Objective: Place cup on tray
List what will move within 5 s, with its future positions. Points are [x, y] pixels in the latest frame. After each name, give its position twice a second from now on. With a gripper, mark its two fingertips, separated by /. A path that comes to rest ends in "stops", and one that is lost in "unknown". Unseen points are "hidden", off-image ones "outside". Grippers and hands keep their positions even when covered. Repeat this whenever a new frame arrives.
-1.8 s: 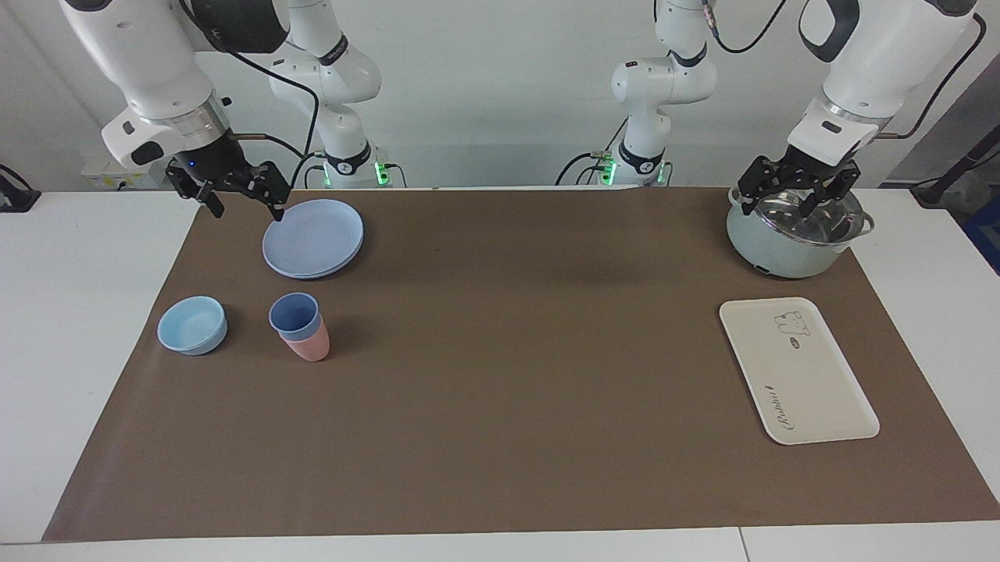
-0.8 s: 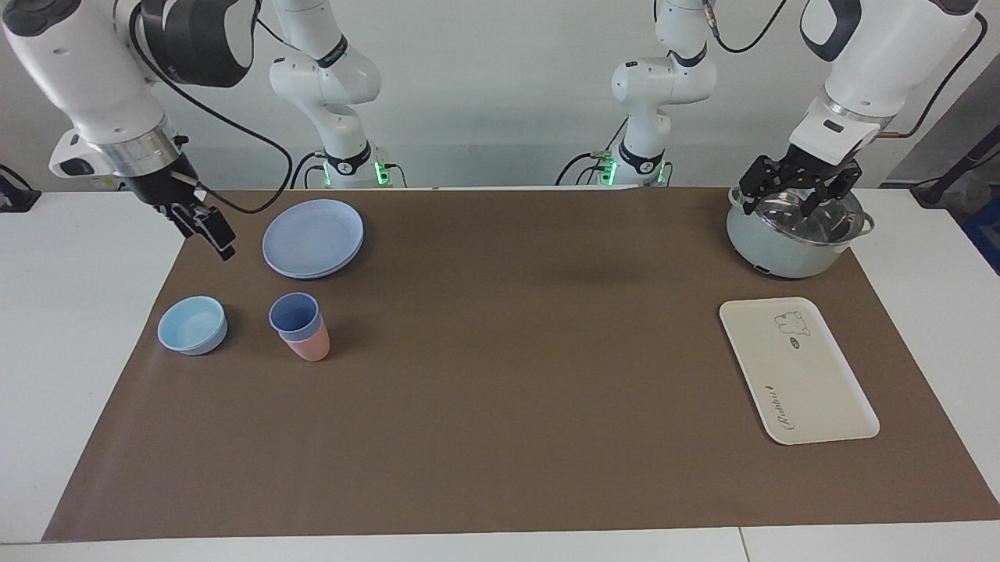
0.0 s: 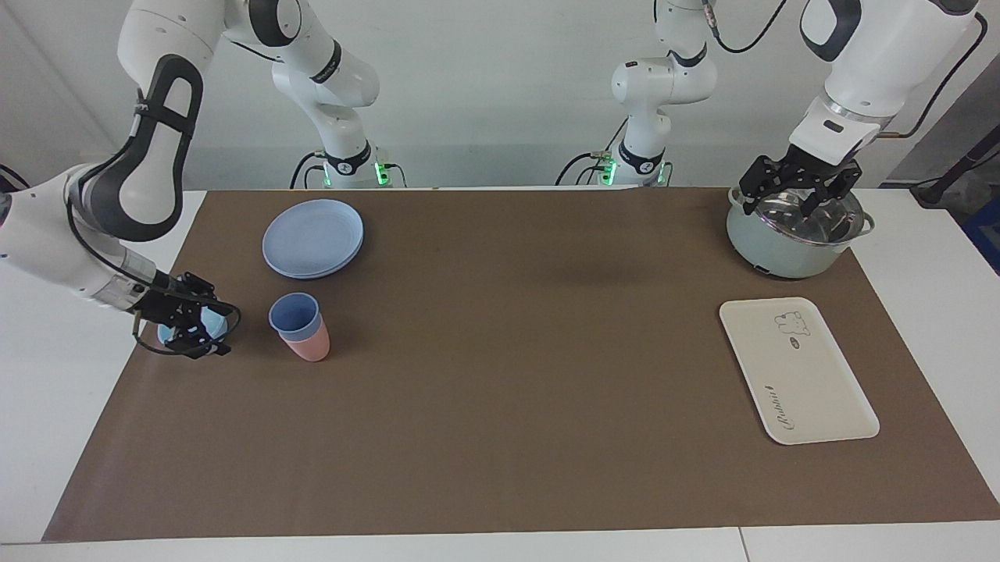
blue cup: [298, 322] [299, 322] [302, 320] [306, 319] [325, 311] [362, 297] [428, 260] [456, 251] [467, 250] [470, 250] [475, 247]
pink cup: [305, 334] [305, 334] [309, 333] [312, 332] [331, 324] [367, 311] [430, 277] [455, 269] [464, 269] stops
robot's left gripper: [749, 210]/[802, 212] [749, 210]/[802, 212] [749, 210]/[802, 212] [749, 210]/[802, 212] [749, 210]/[802, 212] [749, 210]/[802, 212] [682, 207]/[733, 212] [557, 220]/[602, 220] [504, 241]/[541, 240] [483, 253]/[504, 252] [494, 246]/[497, 246]
robot's right gripper: [228, 314]/[227, 350] [264, 333]/[262, 369] [290, 328]/[288, 362] [308, 325]/[305, 357] [339, 318]/[339, 346] [390, 291]/[394, 320] [438, 260]/[440, 293] [457, 260]/[458, 292] stops

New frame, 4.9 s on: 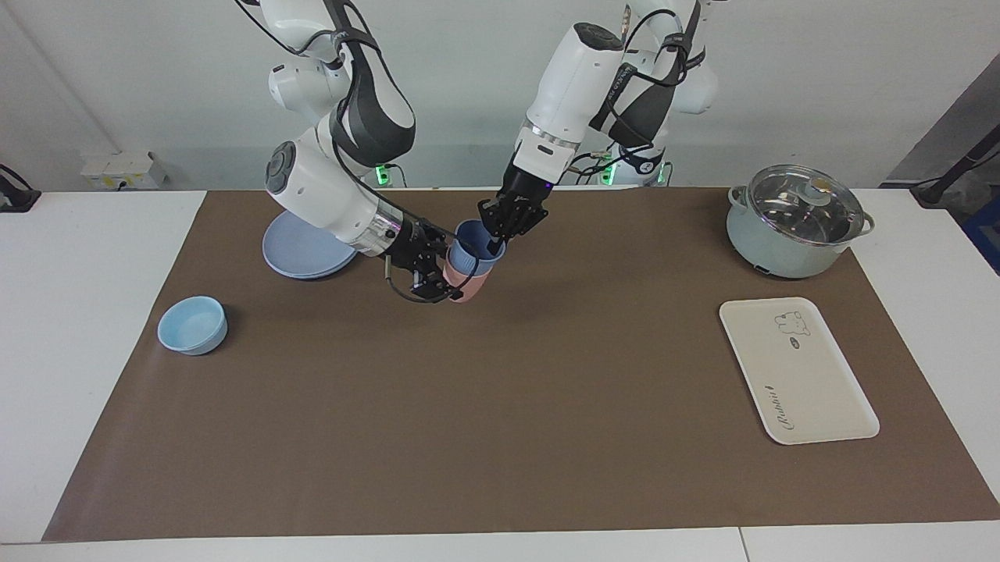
blue cup: [473, 250] [514, 234] [658, 262] [793, 319] [803, 348] stops
pink cup: [466, 272] [460, 272] [414, 293] [351, 322] [323, 335] stops
robot's left gripper: [493, 249]/[496, 249] [562, 223]/[565, 223] [741, 265]/[744, 264] [830, 323]/[833, 323] [825, 347]/[831, 347] [808, 320]/[854, 323] [743, 261]/[796, 268] [708, 234]/[760, 238] [730, 196]/[788, 200] [727, 201]/[783, 205] [735, 201]/[789, 205]
robot's right gripper: [457, 264]/[459, 296] [450, 267]/[450, 299] [402, 289]/[395, 322] [354, 315]/[345, 348] [326, 328]/[316, 359] [330, 332]/[321, 363] [334, 330]/[326, 361] [318, 326]/[307, 363] [265, 311]/[271, 338] [267, 278]/[303, 289] [273, 250]/[320, 255]

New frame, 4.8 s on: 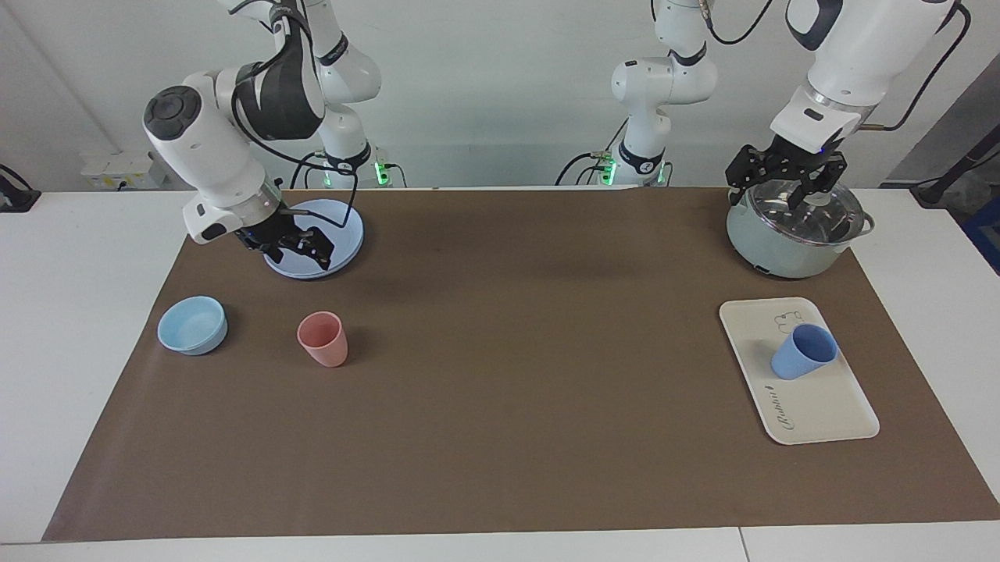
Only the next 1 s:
robot's right gripper: [282, 260]/[325, 266] [239, 229]/[292, 236] [233, 216]/[286, 223]

